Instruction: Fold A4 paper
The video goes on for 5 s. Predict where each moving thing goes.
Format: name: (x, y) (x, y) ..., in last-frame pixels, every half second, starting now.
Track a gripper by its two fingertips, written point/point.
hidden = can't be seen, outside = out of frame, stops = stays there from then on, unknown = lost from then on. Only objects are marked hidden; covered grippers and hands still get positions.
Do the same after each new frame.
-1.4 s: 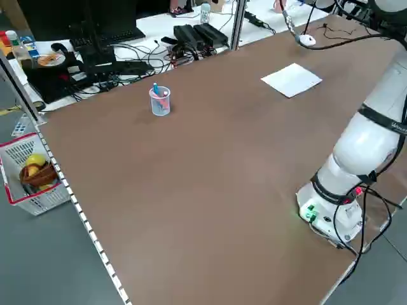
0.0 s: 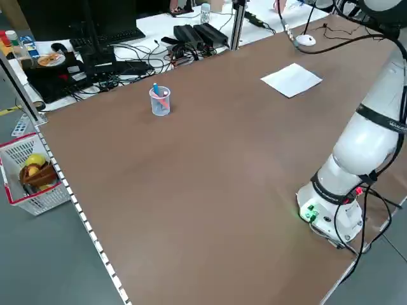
left gripper: (235, 10)/(245, 7) (246, 23)/(254, 22) (258, 37)/(263, 37) (270, 51)/(272, 51) (270, 62)/(272, 62) (270, 71)/(272, 71) (269, 77)/(271, 77) (268, 82)/(270, 82) stops

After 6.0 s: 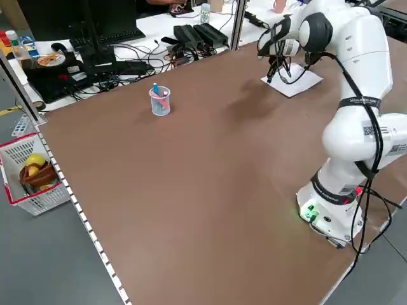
right gripper: (305, 69)/(307, 70) (305, 67)/(307, 68) (305, 65)/(307, 67) (306, 64)/(308, 65) (307, 62)/(309, 63) (306, 59)/(308, 60) (304, 59)/(306, 60) (301, 59)/(303, 60) (299, 61)/(301, 62) (297, 66)/(299, 67) (295, 71)/(297, 72)

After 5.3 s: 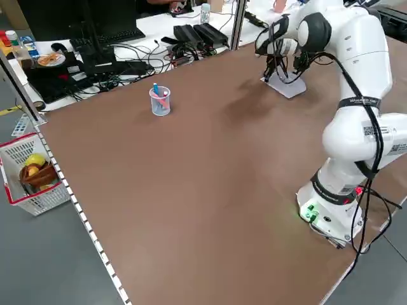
left gripper: (265, 82)/(267, 82) (257, 76)/(259, 76) (249, 69)/(251, 70) (241, 64)/(244, 64) (233, 60)/(236, 60) (221, 55)/(224, 55) (203, 47)/(206, 47) (198, 35)/(207, 33) (201, 20)/(221, 13) (209, 19)/(230, 13) (216, 19)/(236, 12)
right gripper: (294, 74)/(296, 75) (292, 76)/(294, 78) (291, 79)/(293, 80) (292, 82)/(294, 83) (297, 85)/(299, 86) (299, 87)/(302, 87) (298, 87)/(301, 88) (296, 86)/(299, 87) (294, 85)/(296, 85) (288, 81)/(290, 82) (283, 78)/(285, 79)

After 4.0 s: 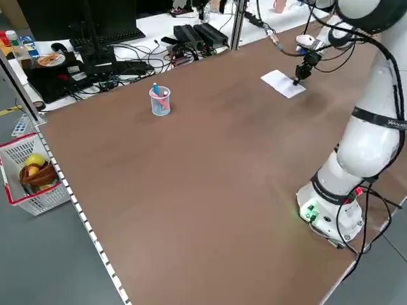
left gripper: (201, 20)/(221, 13) (209, 19)/(230, 13) (216, 19)/(236, 12) (213, 19)/(233, 12) (211, 19)/(230, 12) (211, 14)/(230, 8) (212, 10)/(231, 4) (214, 7)/(233, 2) (215, 4)/(234, 0) stops
right gripper: (294, 85)/(296, 85) (288, 81)/(290, 82) (283, 78)/(285, 79) (281, 76)/(283, 77) (280, 74)/(282, 74) (277, 71)/(279, 72) (275, 69)/(277, 71) outside outside outside outside

